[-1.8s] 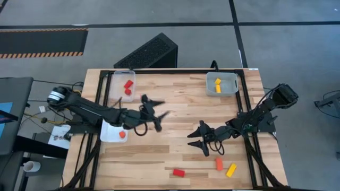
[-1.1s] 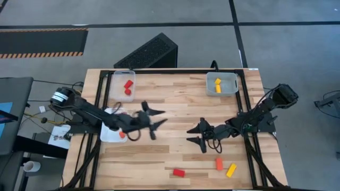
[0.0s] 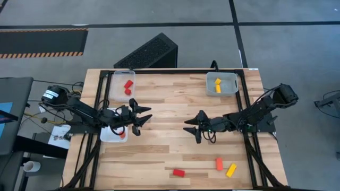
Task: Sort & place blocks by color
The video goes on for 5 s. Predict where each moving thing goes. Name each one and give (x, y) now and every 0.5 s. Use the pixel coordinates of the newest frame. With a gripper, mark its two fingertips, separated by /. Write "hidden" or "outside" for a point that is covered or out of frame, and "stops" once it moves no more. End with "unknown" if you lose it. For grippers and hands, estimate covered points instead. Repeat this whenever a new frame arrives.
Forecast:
robot's right gripper: (183, 128)/(184, 122) (183, 128)/(184, 123) (183, 146)/(184, 140) (202, 147)/(206, 141) (221, 157)/(227, 153) (227, 161)/(234, 157) (232, 167)/(240, 164) (227, 167)/(235, 166) (221, 167)/(228, 164) (220, 161)/(227, 159) (216, 158)/(223, 155)

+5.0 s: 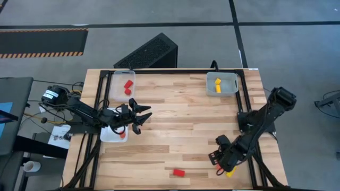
orange rectangular block: (219, 164) (219, 164) (219, 164) (219, 164) (219, 164) (219, 164) hidden (203, 157) (184, 140) (171, 129) (168, 127)
robot's left gripper: (151, 108)/(152, 113) (151, 108)/(152, 113) (151, 107)/(152, 113) (151, 107)/(152, 113) (151, 107)/(152, 113) (151, 107)/(152, 113) (151, 107)/(152, 113) (151, 108)/(152, 113) (154, 114)/(153, 121) (160, 116)/(159, 127) (164, 120)/(161, 131)
robot's right gripper: (216, 158)/(223, 155) (218, 158)/(225, 157) (217, 159)/(223, 158) (217, 161)/(223, 159) (216, 165)/(224, 162) (212, 169)/(222, 166) (219, 167)/(225, 165) (204, 162)/(207, 160) (181, 142)/(184, 139) (168, 130)/(170, 126) (165, 130)/(167, 125)

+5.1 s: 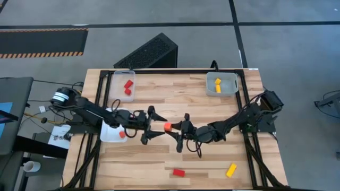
orange rectangular block: (168, 127) (168, 129) (156, 126) (141, 122) (126, 119) (118, 128) stops
robot's left gripper: (167, 121)/(165, 132) (173, 124)/(172, 133) (170, 123)/(169, 126) (133, 110)/(135, 112) (120, 120)/(123, 122) (117, 124)/(122, 129) (121, 123)/(126, 128) (141, 111)/(146, 118) (172, 117)/(172, 127) (176, 109)/(177, 118) (176, 113)/(175, 122)
robot's right gripper: (165, 130)/(167, 126) (166, 135)/(167, 130) (166, 138)/(169, 128) (179, 140)/(183, 128) (188, 145)/(193, 134) (191, 146)/(195, 134) (189, 143)/(194, 132) (190, 142)/(194, 131) (191, 140)/(196, 129) (187, 131)/(193, 122) (184, 134)/(189, 125)

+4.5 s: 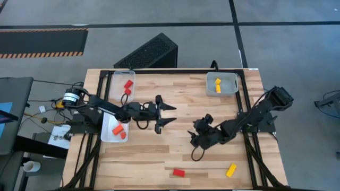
robot's left gripper: (176, 109)/(177, 118) (176, 113)/(175, 122) (174, 115)/(172, 124) (175, 112)/(173, 121) (179, 110)/(177, 119) (182, 113)/(179, 125) (174, 113)/(172, 125) (161, 109)/(161, 119) stops
robot's right gripper: (187, 131)/(193, 122) (184, 134)/(189, 125) (184, 142)/(190, 133) (184, 139)/(189, 130) (183, 142)/(187, 133) (185, 152)/(188, 142) (198, 160)/(202, 152) (218, 167)/(226, 159) (229, 173)/(240, 169) (226, 171)/(237, 168) (227, 173)/(237, 170)

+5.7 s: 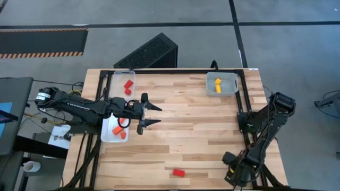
long yellow block: (231, 170) (231, 171) (232, 171) hidden (200, 149) (208, 121) (217, 87) (215, 82) (209, 84) stops
yellow cylinder block: (218, 89) (218, 89) (218, 89) (218, 89) (218, 89) (218, 89) (218, 89) hidden hidden (230, 87) (230, 87)
robot's right gripper: (231, 178)/(237, 169) (236, 176)/(237, 164) (236, 175)/(236, 164) (233, 170)/(233, 165) (206, 154)/(207, 150) (190, 116)/(191, 113) (215, 83)/(218, 83) (215, 88)/(222, 87) (212, 91)/(219, 88) (202, 113)/(207, 107) (195, 133)/(199, 124)

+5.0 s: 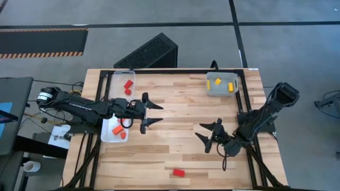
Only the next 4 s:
red rectangular block: (179, 173) (179, 173) (179, 173) (179, 172) (180, 171) (180, 171) (179, 166) (174, 149) (166, 127)
robot's left gripper: (163, 109)/(163, 118) (176, 145)/(172, 153) (179, 162)/(175, 170) (182, 167)/(176, 177) (181, 159)/(176, 169) (180, 165)/(175, 173) (180, 166)/(178, 170) (176, 145)/(174, 148) (166, 127)/(166, 131)
robot's right gripper: (195, 133)/(199, 124) (200, 130)/(204, 120) (204, 128)/(207, 118) stops

